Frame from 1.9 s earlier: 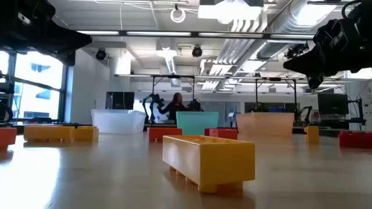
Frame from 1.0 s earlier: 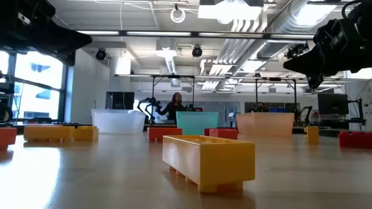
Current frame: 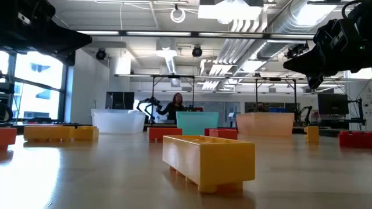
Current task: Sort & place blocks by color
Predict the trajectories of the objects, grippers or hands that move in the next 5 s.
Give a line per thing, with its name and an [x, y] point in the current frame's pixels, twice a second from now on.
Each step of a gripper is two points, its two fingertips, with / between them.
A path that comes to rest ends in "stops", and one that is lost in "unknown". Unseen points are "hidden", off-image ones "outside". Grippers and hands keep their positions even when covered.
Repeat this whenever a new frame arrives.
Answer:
robot's left gripper: [91, 39]/[91, 39] [91, 39]/[91, 39] [91, 39]/[91, 39] [91, 39]/[91, 39] [93, 33]/[93, 33] [93, 29]/[93, 29] [90, 5]/outside outside outside [84, 26]/[70, 10] [70, 65]/[58, 50]

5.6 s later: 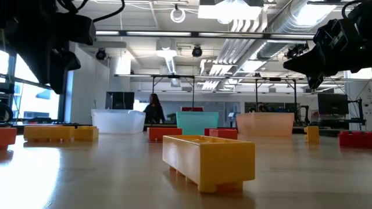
long yellow block: [49, 134] [49, 134] [49, 133] [52, 129] [64, 119] [75, 108] [91, 98] [124, 86] [123, 95] [118, 108] [119, 111]
robot's left gripper: [58, 94]/[45, 85] [61, 112]/[48, 108] [56, 130]/[42, 130] [60, 134]/[50, 137] [59, 134]/[56, 135] [65, 124]/[64, 124] [106, 92]/[106, 92] [133, 82]/[135, 81] [125, 94]/[127, 95] [120, 107]/[123, 108] [126, 108]/[130, 108]

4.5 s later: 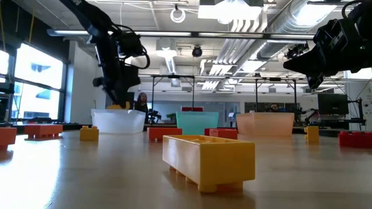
long yellow block: [118, 108] [119, 111] [120, 106] [125, 98] [128, 103] [127, 103] [126, 103] [129, 102] [133, 99] [131, 92] [132, 78]
robot's left gripper: [120, 107]/[123, 108] [126, 108]/[130, 108] [124, 103]/[129, 102] [124, 101]/[130, 98] [131, 104]/[138, 100] [130, 104]/[138, 99] [130, 104]/[137, 99] [131, 101]/[139, 95] [136, 100]/[143, 93] [133, 92]/[140, 85] [134, 79]/[140, 72]
robot's right gripper: [283, 67]/[283, 67] [283, 67]/[283, 67] [283, 67]/[283, 67] [283, 67]/[283, 67] [281, 57]/[281, 57] [285, 39]/[285, 39] [282, 4]/[282, 4] [242, 8]/[242, 8] [202, 8]/[202, 8] [159, 22]/[159, 22] [135, 39]/[135, 39]

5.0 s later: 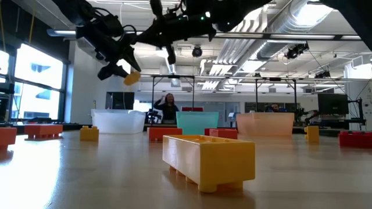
long yellow block: [132, 78] [133, 79] [133, 82] [133, 79] [130, 80] [126, 93] [118, 128] stops
robot's left gripper: [134, 79]/[140, 72] [132, 81]/[140, 74] [135, 83]/[143, 77] [135, 79]/[144, 73] [131, 78]/[139, 73] [129, 70]/[137, 64] [124, 69]/[132, 64] [121, 63]/[128, 58] [119, 58]/[126, 53] [123, 54]/[128, 48] [123, 53]/[129, 46]
robot's right gripper: [135, 39]/[135, 39] [130, 64]/[130, 64] [128, 69]/[128, 69] [131, 74]/[131, 74] [133, 75]/[133, 75] [136, 82]/[136, 82] [128, 77]/[128, 77] [125, 60]/[125, 60] [144, 49]/[144, 49] [181, 49]/[181, 49] [237, 49]/[237, 49]

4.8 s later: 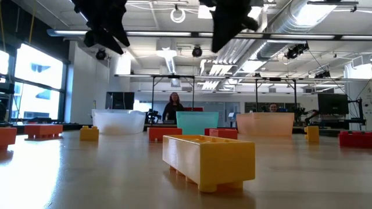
red block: [358, 139] [358, 139] [358, 139] [358, 139] [358, 139] [358, 139] [358, 139] [358, 139] [359, 137] [325, 111] [285, 89]
robot's left gripper: [123, 53]/[128, 47] [123, 53]/[129, 46] [124, 51]/[129, 44] [124, 51]/[129, 44] [124, 52]/[130, 44] [124, 52]/[130, 44] [124, 52]/[130, 44] [124, 52]/[130, 44] [124, 52]/[130, 44] [125, 51]/[129, 44] [130, 47]/[133, 41]
robot's right gripper: [215, 52]/[215, 52] [259, 33]/[259, 33] [286, 50]/[286, 50] [330, 77]/[330, 77] [340, 89]/[339, 89] [345, 101]/[343, 104] [353, 121]/[351, 123] [364, 144]/[360, 141] outside/[371, 146] [337, 119]/[343, 122] [261, 80]/[267, 83]

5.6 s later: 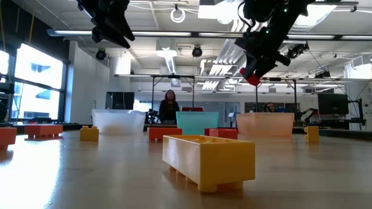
red block: [250, 77] [257, 94] [263, 115] [265, 122] [265, 127] stops
robot's left gripper: [130, 47]/[134, 41] [130, 47]/[133, 41] [130, 47]/[134, 40] [125, 51]/[129, 44] [125, 51]/[129, 44] [125, 50]/[129, 44] [122, 52]/[126, 45] [98, 62]/[109, 55] [91, 63]/[104, 58] [89, 76]/[105, 73] [82, 94]/[101, 93]
robot's right gripper: [245, 79]/[251, 81] [254, 96]/[259, 96] [257, 117]/[261, 118] [259, 120]/[264, 120] [259, 120]/[267, 120] [253, 106]/[262, 107] [247, 94]/[256, 96] [240, 84]/[249, 85] [239, 83]/[247, 84] stops

